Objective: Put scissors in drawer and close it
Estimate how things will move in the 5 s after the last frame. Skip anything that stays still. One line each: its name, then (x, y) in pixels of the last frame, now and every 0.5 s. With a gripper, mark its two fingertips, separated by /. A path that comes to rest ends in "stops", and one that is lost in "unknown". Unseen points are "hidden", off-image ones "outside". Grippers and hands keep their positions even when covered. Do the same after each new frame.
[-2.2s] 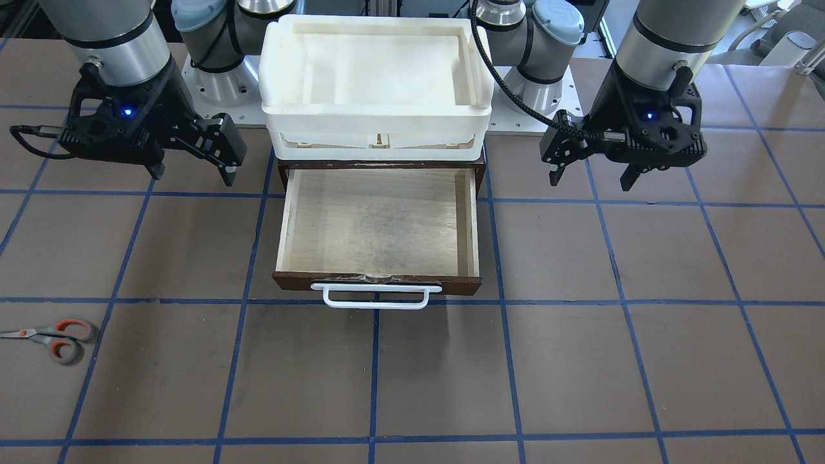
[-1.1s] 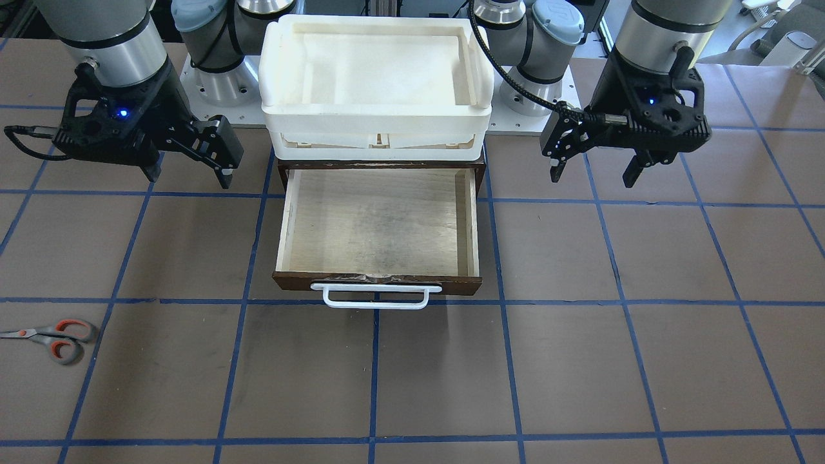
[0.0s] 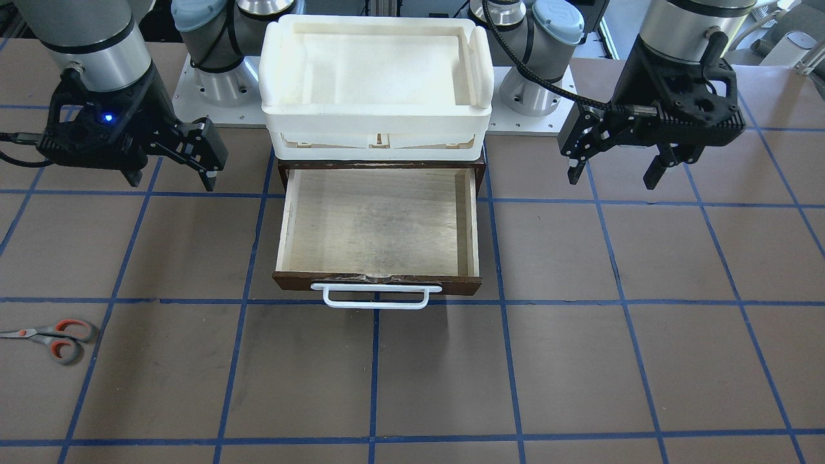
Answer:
left gripper: (210, 189)/(134, 184) (151, 200)/(74, 215) (106, 215)/(36, 250) (85, 239)/(32, 291) (60, 265)/(19, 319) (35, 292)/(7, 346) (27, 308)/(7, 362) (34, 315)/(17, 367) (41, 319)/(28, 368) (43, 319)/(34, 361) (30, 329)/(24, 354)
right gripper: (572, 183)/(650, 188) (566, 202)/(640, 207) (562, 211)/(634, 217) (560, 204)/(633, 210) (553, 197)/(626, 204) (545, 190)/(619, 198) (540, 187)/(615, 195) (539, 187)/(613, 196) stops

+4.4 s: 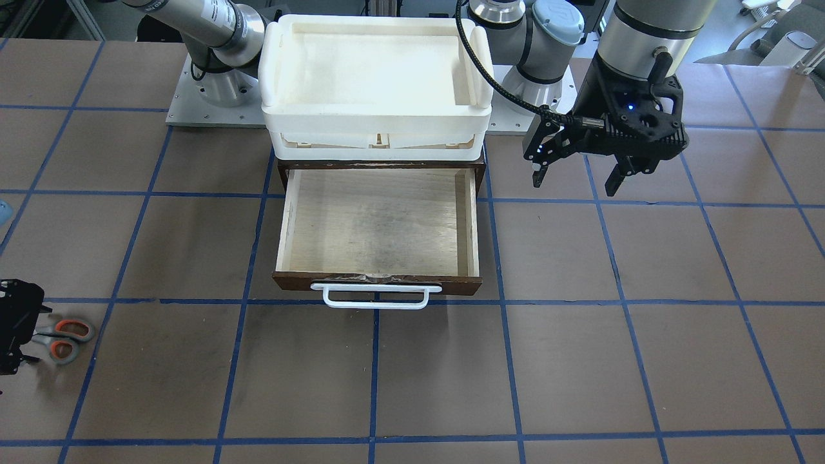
orange and grey scissors: (45, 338) (38, 337) (31, 335) (89, 318) (163, 298) (236, 277) (298, 257) (361, 236) (385, 231) (385, 236) (385, 241)
left gripper: (46, 317)/(36, 362) (34, 326)/(27, 356) (21, 336)/(17, 349) (74, 321)/(70, 330) (142, 299)/(138, 308) (211, 278)/(206, 286) (283, 257)/(280, 266) (355, 236)/(354, 246) (380, 231)/(378, 243) (373, 236)/(369, 250) (358, 241)/(349, 256)

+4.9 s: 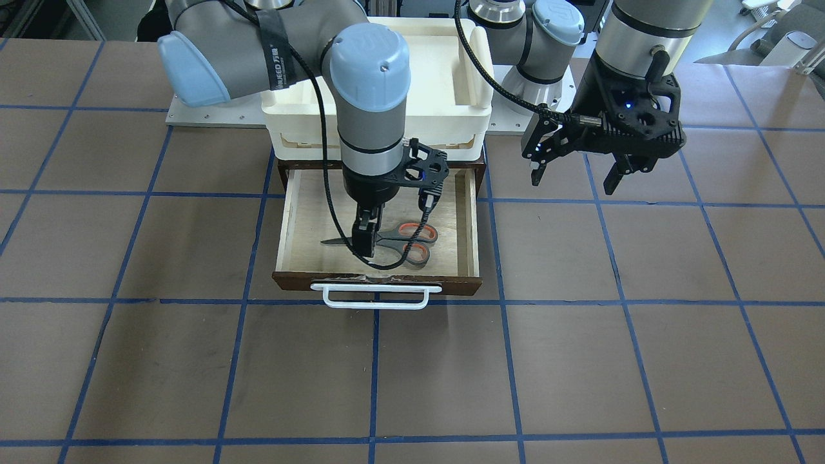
left gripper: (367, 241)/(362, 256) (302, 239)/(267, 255) (237, 238)/(171, 254) (206, 223)/(128, 234) (205, 203)/(128, 208) (202, 189)/(125, 195) (202, 181)/(124, 184) stops
right gripper: (535, 186)/(607, 193) (535, 185)/(608, 193) (535, 185)/(608, 193) (535, 184)/(608, 193) (529, 198)/(603, 207) (517, 228)/(591, 239) (497, 277)/(570, 289) (456, 336)/(524, 351) (426, 349)/(491, 364) (398, 355)/(461, 370) (388, 345)/(450, 361)

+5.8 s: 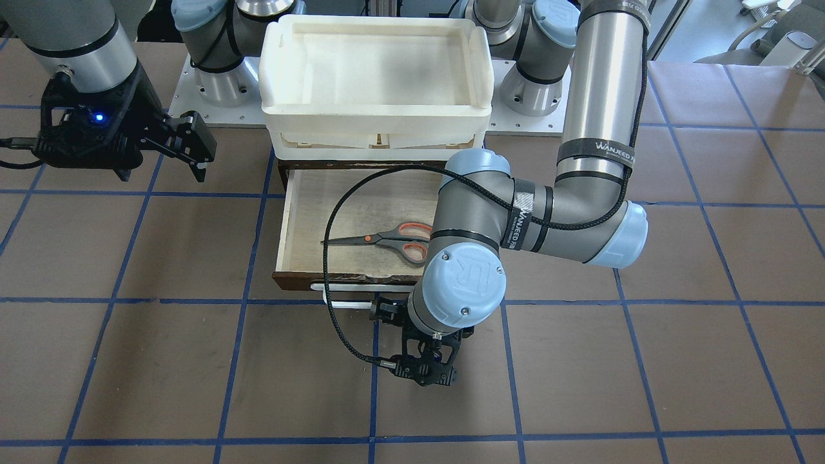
orange and grey scissors: (385, 241) (386, 236) (387, 230) (388, 224) (388, 218) (388, 214) (388, 209) (388, 202) (388, 194) stops
wooden drawer with white handle: (378, 232) (379, 227) (380, 221) (381, 216) (382, 211) (382, 206) (382, 201) (382, 195) (382, 188) stops
right gripper: (387, 321)/(446, 338) (387, 312)/(447, 328) (388, 303)/(447, 319) (389, 295)/(449, 310) (390, 288)/(450, 303) (390, 282)/(450, 297) (390, 276)/(450, 291) (388, 268)/(447, 281) (384, 257)/(443, 270) (387, 263)/(446, 275) (392, 272)/(451, 284)

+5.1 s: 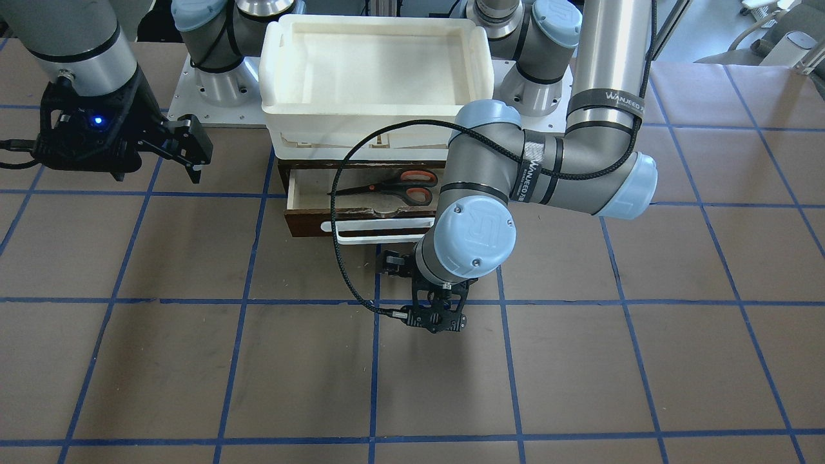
wooden drawer with white handle: (382, 183) (382, 183) (382, 183) (382, 180) (383, 176) (383, 173) (382, 169) (382, 165) stops
right gripper: (393, 273)/(451, 285) (380, 271)/(442, 278) (367, 269)/(434, 271) (366, 260)/(432, 261) (367, 249)/(433, 250) (367, 239)/(433, 241) (367, 231)/(431, 232) (368, 223)/(431, 224) (370, 218)/(433, 219) (372, 212)/(435, 213) (373, 209)/(437, 211)

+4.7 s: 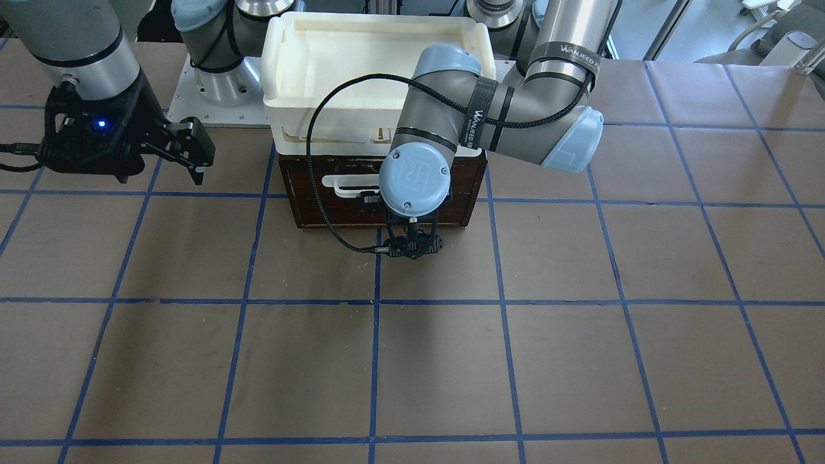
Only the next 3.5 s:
left gripper: (198, 183)/(122, 182) (198, 184)/(122, 183) (197, 185)/(121, 183) (199, 186)/(123, 183) (200, 186)/(125, 184) (204, 184)/(130, 183) (214, 178)/(140, 179) (223, 172)/(150, 176)
right gripper: (373, 210)/(436, 211) (374, 209)/(437, 210) (378, 217)/(452, 218) (427, 206)/(503, 206) (487, 191)/(563, 191) (527, 175)/(603, 176) (531, 160)/(605, 162) (534, 145)/(607, 147)

